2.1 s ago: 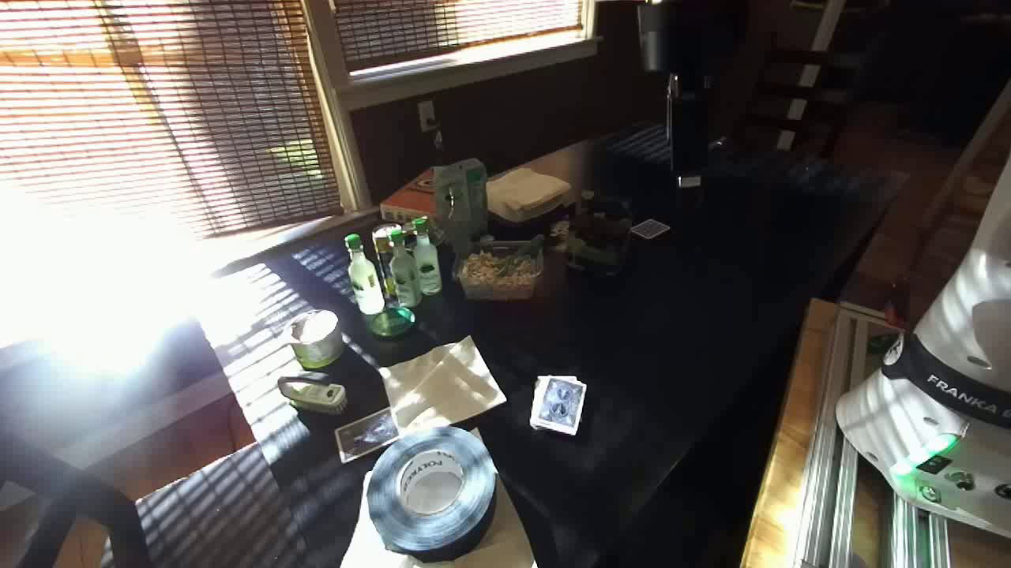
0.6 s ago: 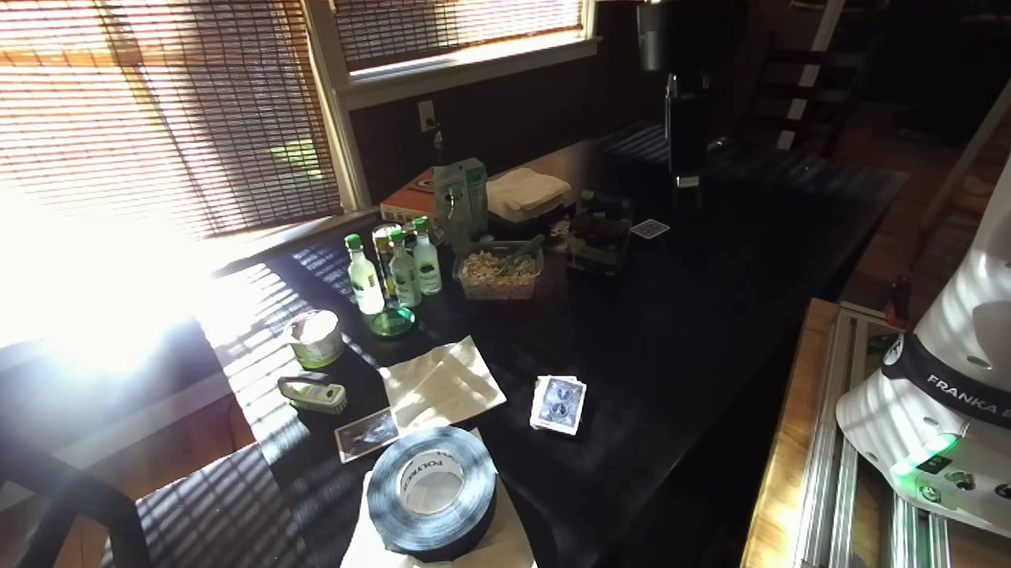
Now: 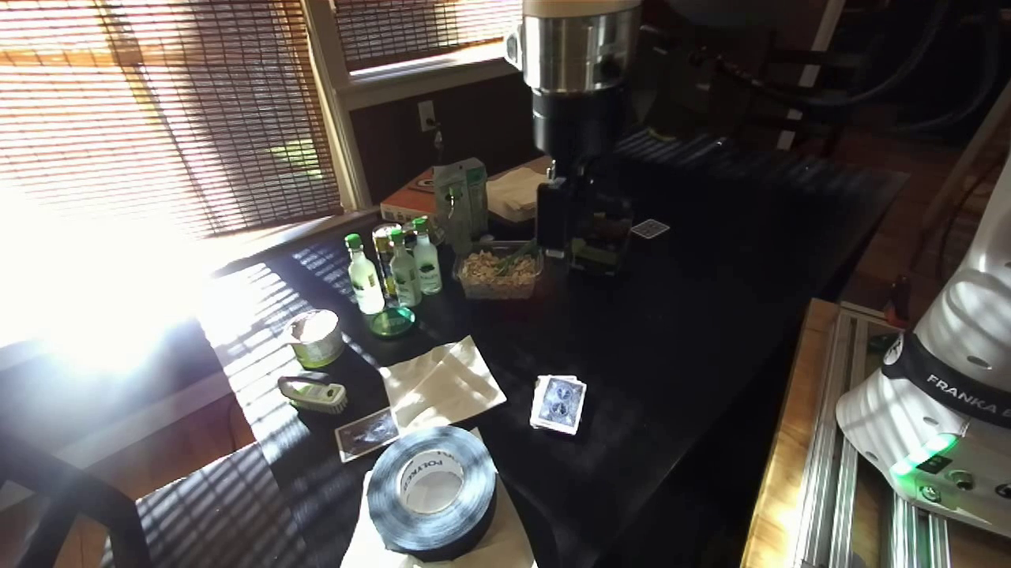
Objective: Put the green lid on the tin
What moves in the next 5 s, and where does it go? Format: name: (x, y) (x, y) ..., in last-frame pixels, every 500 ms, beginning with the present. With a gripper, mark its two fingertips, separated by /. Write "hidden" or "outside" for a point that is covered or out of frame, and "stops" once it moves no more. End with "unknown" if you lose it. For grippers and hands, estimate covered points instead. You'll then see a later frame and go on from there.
green lid: (392, 322) (392, 322) (392, 322) (392, 322) (392, 322) (392, 322) (392, 322) (391, 321) (387, 319) (379, 317) (361, 329)
gripper: (581, 221)/(559, 265) (557, 236)/(530, 276) (533, 244)/(484, 272) (472, 253)/(413, 260) (458, 265)/(401, 268) (451, 286)/(399, 281) (432, 302)/(385, 296) (426, 311)/(388, 305) (415, 315)/(400, 313) (408, 314)/(405, 314) (383, 324)/(381, 324)

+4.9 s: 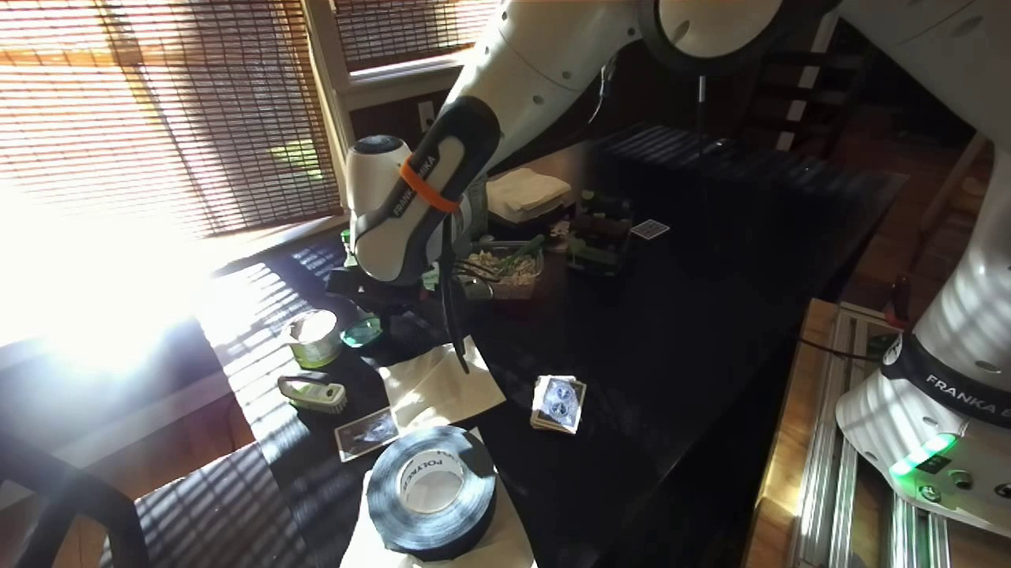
green lid: (362, 331) (359, 317) (340, 302) (327, 299) (315, 300) (304, 301) (298, 301) (291, 306) (300, 319) (288, 326) (294, 328)
gripper: (389, 324)/(387, 324) (379, 305)/(377, 305) (374, 289)/(372, 288) (342, 285)/(340, 284) (346, 288)/(343, 288) (335, 295)/(332, 294) (325, 295)/(323, 294) (320, 300)/(318, 299) (327, 313)/(325, 313) (316, 323)/(314, 322) (321, 325)/(319, 324)

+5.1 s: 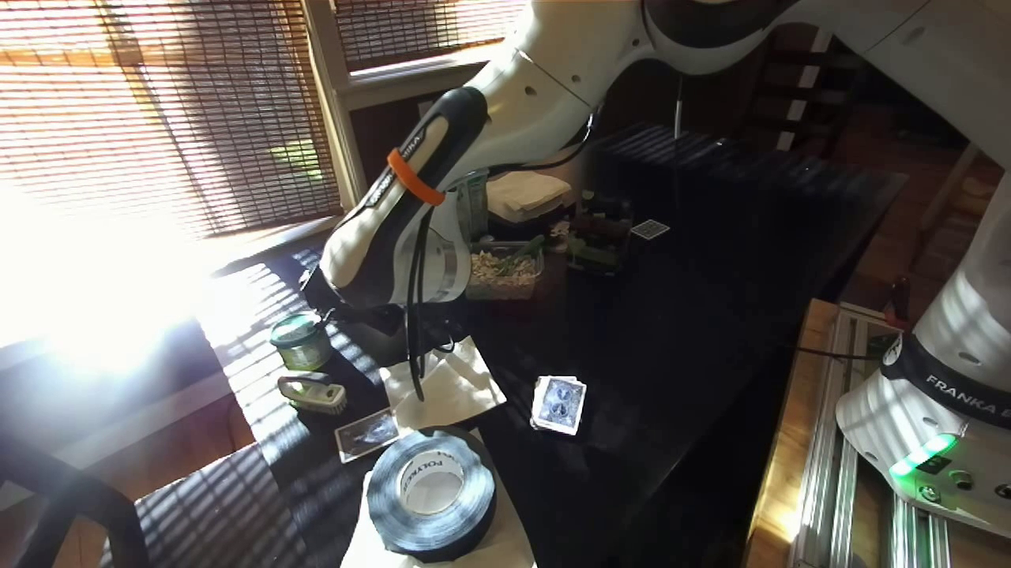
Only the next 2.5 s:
gripper: (322, 324)/(320, 323) (324, 324)/(322, 323) (325, 324)/(323, 323) (327, 327)/(320, 324) (341, 331)/(308, 318) (363, 313)/(308, 300)

